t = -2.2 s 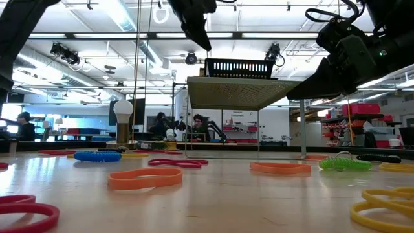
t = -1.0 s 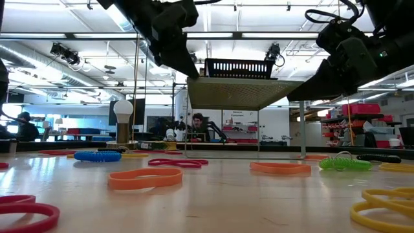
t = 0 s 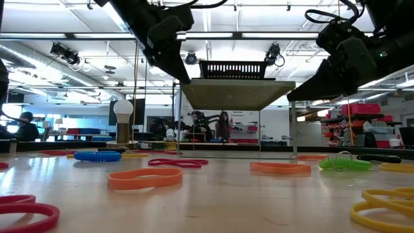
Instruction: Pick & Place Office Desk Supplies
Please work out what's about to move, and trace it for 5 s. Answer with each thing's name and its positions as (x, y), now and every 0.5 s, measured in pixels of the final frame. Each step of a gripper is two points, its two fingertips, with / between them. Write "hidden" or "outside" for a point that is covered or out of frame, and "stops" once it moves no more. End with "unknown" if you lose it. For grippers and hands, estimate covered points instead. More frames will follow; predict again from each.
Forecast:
yellow rubber band: (398, 168) (398, 168) (398, 168) (398, 168) (398, 168) (398, 168) (398, 168) (398, 168) (398, 168) (376, 152) (327, 106)
robot's left gripper: (189, 84)/(189, 83) (184, 66)/(184, 66) (172, 60)/(172, 59) (147, 48)/(147, 47) (145, 62)/(145, 62) (145, 63)/(145, 63) (146, 64)/(146, 64) (146, 72)/(146, 72) (147, 74)/(147, 73) (147, 76)/(147, 76) (146, 78)/(146, 78)
robot's right gripper: (288, 98)/(288, 98) (288, 98)/(288, 98) (288, 98)/(288, 98) (286, 92)/(286, 92) (298, 45)/(297, 46) (318, 64)/(317, 65) (405, 118)/(402, 121) outside/(395, 153) (398, 172)/(375, 167) (371, 144)/(370, 144) (291, 30)/(291, 30)

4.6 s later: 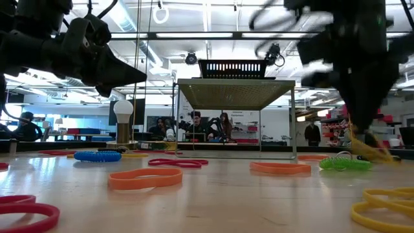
yellow rubber band: (371, 149) (315, 96) (260, 43) (248, 58) hidden hidden hidden hidden hidden hidden hidden
robot's right gripper: (363, 126)/(363, 126) (274, 16)/(274, 16) (249, 16)/(249, 16) (246, 57)/(246, 57) (248, 73)/(248, 73) (257, 72)/(259, 71) (250, 69)/(250, 69) (252, 74)/(253, 74) (250, 89)/(250, 89) (240, 48)/(240, 48) (245, 37)/(246, 37)

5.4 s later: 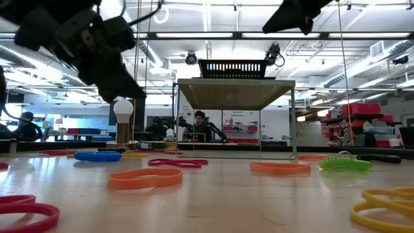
yellow rubber band: (108, 155) (108, 155) (108, 155) (108, 155) (108, 155) (108, 129) (137, 96) (187, 70) (193, 70) (193, 67) (206, 43)
robot's left gripper: (144, 99)/(144, 98) (87, 137)/(87, 135) (98, 138)/(101, 137) (104, 150)/(108, 151) (102, 155)/(102, 155) (105, 126)/(105, 126) (153, 80)/(153, 80) (189, 57)/(189, 57) (191, 53)/(191, 53) (190, 57)/(191, 54) (161, 40)/(159, 31)
robot's right gripper: (263, 31)/(263, 31) (271, 33)/(271, 34) (279, 35)/(279, 35) (279, 35)/(278, 35) (278, 34)/(278, 34) (278, 34)/(278, 34) (272, 39)/(272, 41) (240, 27)/(239, 37) (199, 42)/(201, 56) (193, 58)/(193, 58) (194, 38)/(194, 39)

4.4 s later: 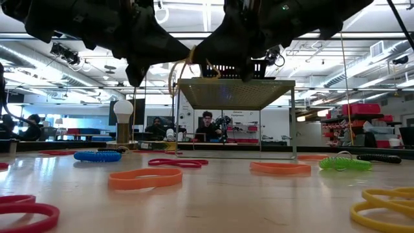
yellow rubber band: (190, 71) (203, 48) (216, 25) (237, 39) hidden hidden hidden hidden hidden hidden hidden
green coil keychain: (345, 164) (345, 164) (345, 164) (345, 164) (345, 164) (345, 164) (345, 164) (345, 164) (345, 164) (346, 164) (338, 145)
robot's left gripper: (191, 56)/(191, 54) (168, 38)/(168, 29) (139, 48)/(137, 42) (139, 52)/(138, 47) (140, 54)/(139, 49) (141, 58)/(140, 54) (141, 62)/(141, 58) (143, 72)/(143, 68) (141, 78)/(141, 77) (143, 79)/(143, 78) (143, 81)/(143, 81)
robot's right gripper: (192, 57)/(193, 59) (194, 49)/(194, 49) outside (235, 23)/(235, 23) (246, 69)/(246, 69) (244, 73)/(251, 74) (241, 28)/(242, 30) (271, 41)/(271, 41) (308, 52)/(305, 60) (366, 155)/(347, 152) (354, 168)/(347, 165)

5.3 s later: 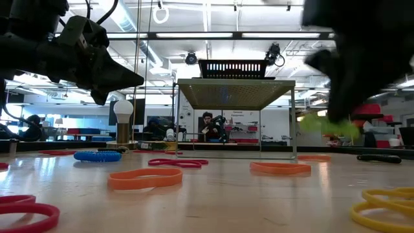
green coil keychain: (329, 126) (295, 107) (261, 88) hidden hidden hidden hidden hidden hidden hidden hidden
robot's left gripper: (143, 81)/(143, 81) (144, 80)/(144, 80) (143, 81)/(143, 81) (143, 81)/(143, 81) (143, 82)/(143, 82) (147, 73)/(147, 72) (155, 84)/(155, 83) (111, 112)/(112, 107) (99, 136)/(96, 136) (94, 161)/(92, 163) (109, 111)/(109, 110)
robot's right gripper: (325, 115)/(323, 115) (238, 25)/(237, 25) (228, 56)/(228, 56) (233, 73)/(233, 74) (246, 31)/(246, 33) (264, 31)/(263, 33) (274, 41)/(273, 43) (271, 28)/(270, 30) stops

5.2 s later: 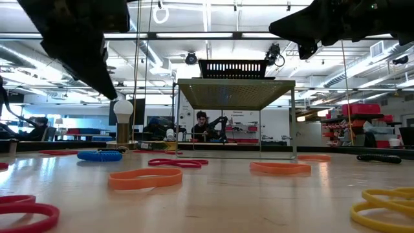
blue coil keychain: (100, 156) (100, 156) (100, 156) (86, 154) (116, 118) (156, 72) (196, 27) (212, 30) (223, 45) hidden hidden
robot's left gripper: (115, 99)/(114, 98) (102, 147)/(99, 148) (98, 158)/(95, 161) (89, 159)/(85, 160) (103, 109)/(103, 109) (162, 25)/(162, 25) (203, 4)/(203, 3) (216, 28)/(216, 28) (225, 38)/(225, 38) (225, 65)/(228, 64) (198, 57)/(200, 56)

